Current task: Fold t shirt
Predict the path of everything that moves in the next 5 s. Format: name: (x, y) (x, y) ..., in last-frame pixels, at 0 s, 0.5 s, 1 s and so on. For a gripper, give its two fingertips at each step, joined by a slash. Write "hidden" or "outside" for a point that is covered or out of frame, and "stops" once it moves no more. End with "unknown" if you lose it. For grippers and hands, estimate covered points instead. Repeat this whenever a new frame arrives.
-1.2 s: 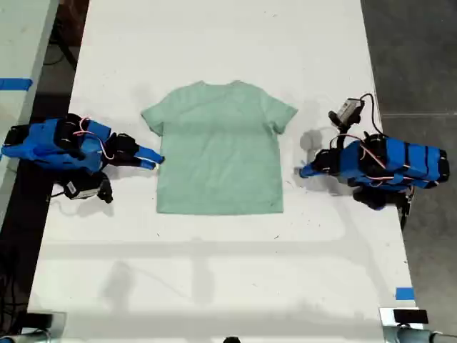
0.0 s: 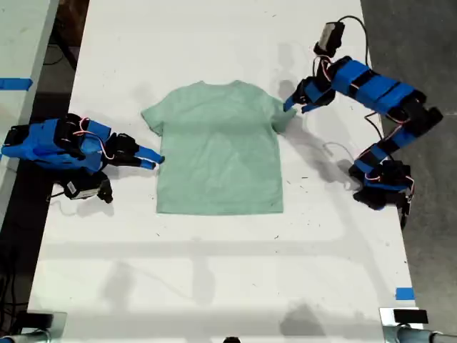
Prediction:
robot's right gripper: (299, 106)/(311, 109) (293, 107)/(304, 110) (286, 105)/(288, 105) (237, 122)/(240, 122) (272, 119)/(274, 119) (295, 169)/(296, 169) stops

